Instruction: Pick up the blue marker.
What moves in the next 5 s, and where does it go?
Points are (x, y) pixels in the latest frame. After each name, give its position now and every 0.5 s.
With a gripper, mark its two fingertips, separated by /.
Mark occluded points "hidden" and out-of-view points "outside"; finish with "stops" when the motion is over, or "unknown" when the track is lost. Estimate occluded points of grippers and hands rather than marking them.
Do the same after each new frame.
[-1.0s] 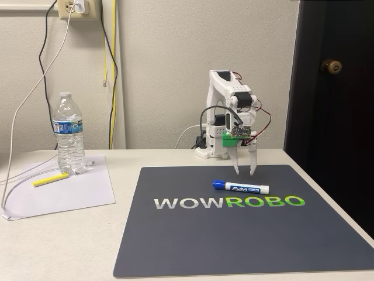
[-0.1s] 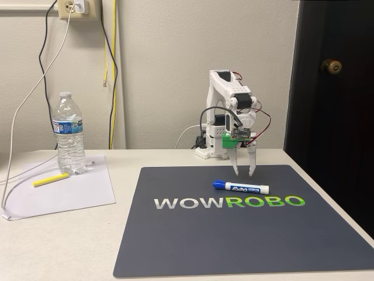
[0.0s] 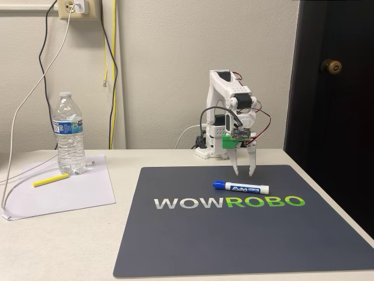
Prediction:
white robot gripper: (237, 175)/(251, 176) (237, 173)/(250, 173) (233, 165)/(248, 165) (231, 167)/(243, 167) (229, 168)/(238, 169) (228, 169)/(234, 170) (229, 170)/(234, 173) (230, 171)/(232, 175) (230, 175)/(232, 179) (232, 181)/(234, 187) (233, 187)/(234, 194)

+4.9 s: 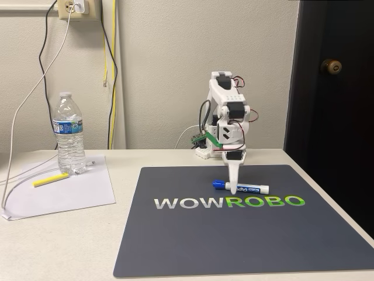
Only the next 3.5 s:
blue Expo marker: (241, 187) (241, 187) (241, 187) (241, 187) (243, 172) (244, 143) (236, 118) (233, 110)
white robot gripper: (233, 187)/(234, 194) (233, 188)/(234, 195) (234, 188)/(235, 194) (235, 188)/(236, 192) (236, 174)/(237, 177) (237, 146)/(239, 146) (231, 121)/(232, 115) (227, 114)/(228, 107)

